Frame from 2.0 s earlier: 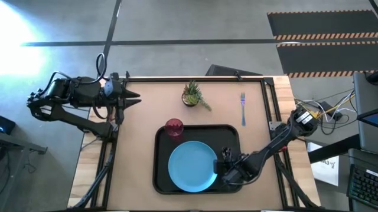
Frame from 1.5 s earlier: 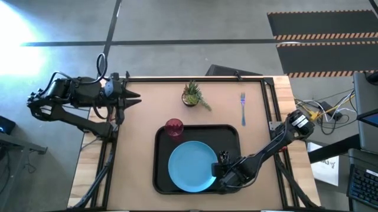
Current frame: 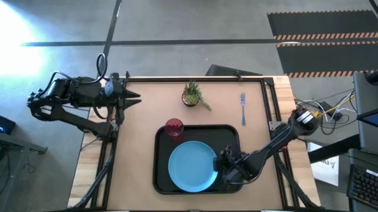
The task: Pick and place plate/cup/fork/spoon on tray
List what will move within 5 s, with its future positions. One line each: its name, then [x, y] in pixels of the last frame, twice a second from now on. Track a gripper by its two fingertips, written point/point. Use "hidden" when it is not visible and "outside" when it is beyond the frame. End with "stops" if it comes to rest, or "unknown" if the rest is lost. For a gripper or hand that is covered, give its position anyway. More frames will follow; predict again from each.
right gripper: [220, 165]/[229, 165] [224, 147]/[232, 149] [231, 126]/[238, 129] [234, 117]/[242, 120] [236, 112]/[245, 113] [239, 106]/[248, 106] [239, 104]/[248, 103] [238, 104]/[248, 102] stops

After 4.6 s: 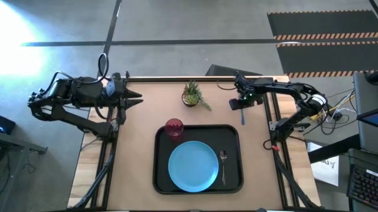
iridescent fork: [242, 108] [242, 108] [243, 108] [237, 105] [232, 102] [229, 119] [232, 151] [233, 164] [234, 167] stops
right gripper: [239, 104]/[246, 103] [239, 104]/[245, 103] [240, 104]/[243, 103] [234, 101]/[237, 100] [229, 98]/[232, 97] [226, 115]/[229, 114] [230, 148]/[233, 147] [232, 161]/[235, 161] [232, 164]/[235, 164] stops

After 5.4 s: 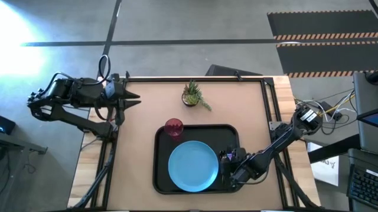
silver spoon: [223, 167] [223, 167] [223, 167] [223, 167] [223, 167] [224, 166] [225, 162] [227, 158] stops
iridescent fork: [231, 167] [231, 166] [230, 166] [230, 165] [230, 165] [231, 165] [232, 160] [233, 156] stops
black tray: [198, 159] [198, 159] [198, 159] [198, 159] [198, 159] [198, 158] [200, 155] [202, 151] stops
blue plate: [193, 167] [193, 167] [193, 167] [193, 167] [193, 167] [194, 166] [196, 162] [198, 158] stops
left gripper: [140, 97]/[141, 102] [140, 97]/[141, 102] [139, 97]/[140, 103] [140, 100]/[141, 105] [140, 103]/[142, 107] [138, 102]/[140, 106] [136, 100]/[138, 104] [137, 102]/[139, 106] [141, 114]/[143, 116] [149, 122]/[151, 125] [157, 130]/[158, 133]
right gripper: [229, 164]/[233, 163] [228, 162]/[233, 162] [227, 160]/[234, 160] [225, 154]/[232, 155] [219, 141]/[224, 144] [215, 128]/[218, 131] [215, 123]/[217, 125] [215, 118]/[217, 119] [208, 108]/[209, 110] [212, 100]/[212, 102] [215, 92]/[216, 94]

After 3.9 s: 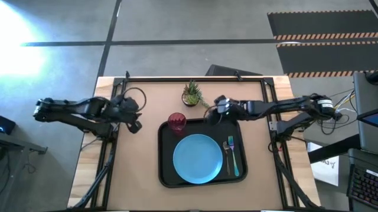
blue plate: [198, 158] [198, 158] [198, 158] [197, 158] [195, 157] [194, 156] [193, 155] [192, 154] [192, 154] [192, 154] [194, 151]
left gripper: [139, 112]/[142, 114] [148, 120]/[149, 123] [156, 129]/[157, 131] [159, 130]/[160, 133] [160, 127]/[160, 130] [158, 121]/[158, 124] [155, 113]/[155, 116] [151, 105]/[151, 107] stops
right gripper: [207, 110]/[209, 112] [211, 101]/[212, 104] [215, 93]/[215, 96] [217, 90]/[217, 92] [219, 90]/[219, 92] [216, 98]/[216, 100] [210, 112]/[211, 114] [204, 126]/[206, 128] [204, 134]/[206, 135] [204, 135]/[207, 136] [206, 131]/[208, 132]

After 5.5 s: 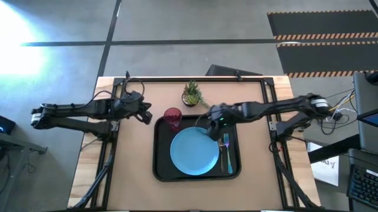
blue plate: [194, 151] [194, 151] [194, 151] [194, 151] [194, 151] [194, 151] [194, 151] [187, 155] stops
right gripper: [207, 122]/[209, 124] [213, 124]/[215, 126] [217, 128]/[219, 130] [216, 130]/[218, 132] [215, 132]/[217, 135] [214, 135]/[217, 137] [213, 137]/[215, 139] [205, 140]/[208, 141] [207, 136]/[210, 138] [205, 140]/[209, 142] [203, 145]/[208, 147]

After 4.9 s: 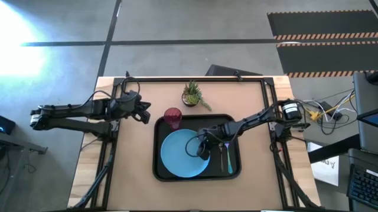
blue plate: [185, 153] [186, 153] [187, 152] [189, 151] [192, 150] stops
right gripper: [203, 145]/[207, 147] [205, 144]/[210, 145] [206, 142]/[211, 143] [209, 142]/[212, 144] [212, 141]/[215, 142] [211, 137]/[215, 139] [205, 131]/[209, 133] [199, 125]/[203, 127] [198, 121]/[202, 123] [199, 117]/[202, 119] [200, 114]/[203, 116]

